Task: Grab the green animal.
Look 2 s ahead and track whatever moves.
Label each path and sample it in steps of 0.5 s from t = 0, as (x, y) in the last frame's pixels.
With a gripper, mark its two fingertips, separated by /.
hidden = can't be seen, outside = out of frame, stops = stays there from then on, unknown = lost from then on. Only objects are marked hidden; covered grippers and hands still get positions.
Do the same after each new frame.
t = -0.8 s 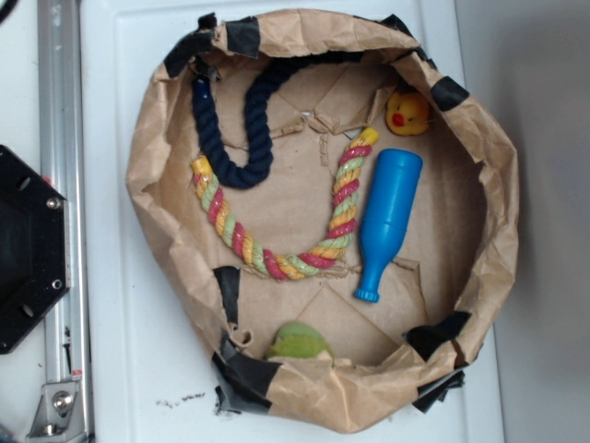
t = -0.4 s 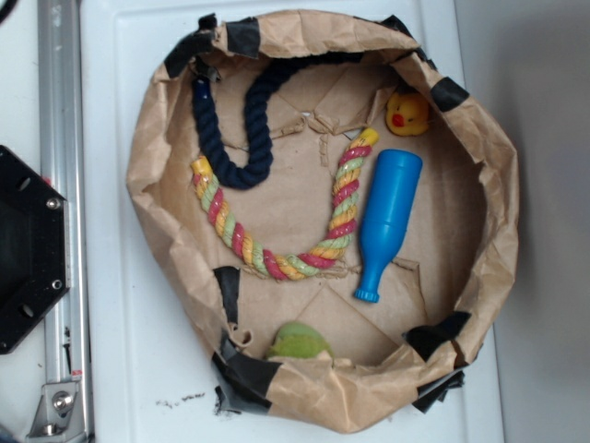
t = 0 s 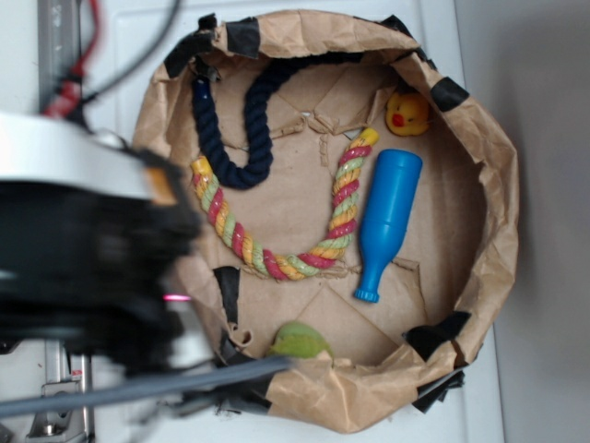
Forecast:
green plush animal: (299, 346) (299, 346) (299, 346) (281, 352) (282, 296)
robot's right gripper: (134, 179)/(178, 294) (276, 216)/(355, 271) (264, 307)/(345, 340) (252, 363)/(313, 389) (275, 270)/(324, 306)

